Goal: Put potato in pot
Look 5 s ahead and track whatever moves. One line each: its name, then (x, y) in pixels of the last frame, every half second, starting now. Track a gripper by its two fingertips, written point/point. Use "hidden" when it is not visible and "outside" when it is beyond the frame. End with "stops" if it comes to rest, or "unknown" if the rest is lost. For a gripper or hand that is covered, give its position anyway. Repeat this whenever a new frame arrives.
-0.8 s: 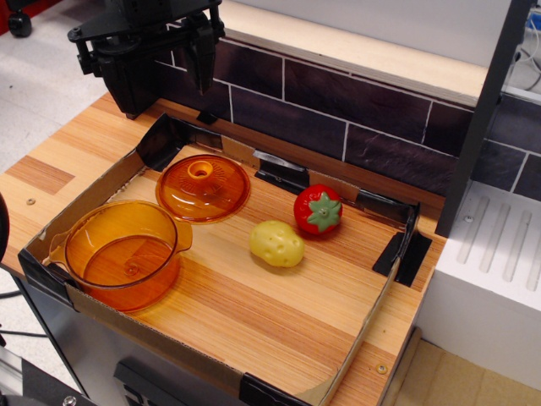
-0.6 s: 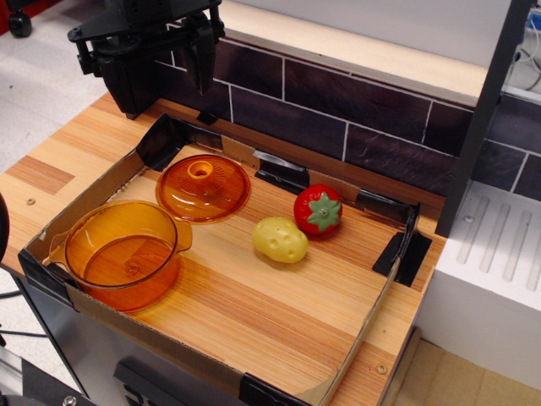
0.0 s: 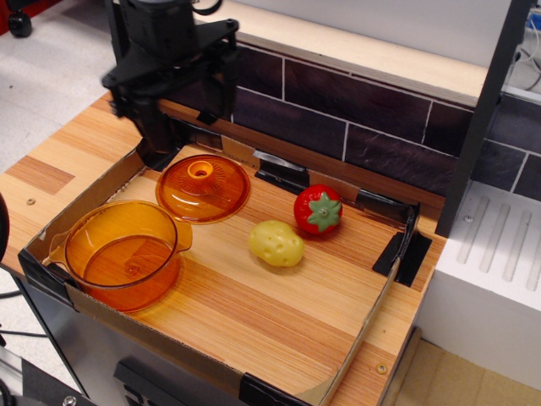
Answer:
yellow toy potato: (276, 244) (279, 241) (277, 242) (278, 242) (277, 248) (270, 261) (271, 247) (228, 204) (163, 182) (136, 212) (134, 248)
black robot gripper: (166, 152)/(225, 117) (206, 189)/(253, 145) (240, 243)/(277, 192) (252, 264)/(287, 212) (260, 281)/(293, 230) (262, 298)/(295, 256) (265, 287)/(298, 246) (220, 248)/(261, 207) (154, 224)/(198, 187) (114, 243)/(167, 205) (100, 269)/(161, 227)

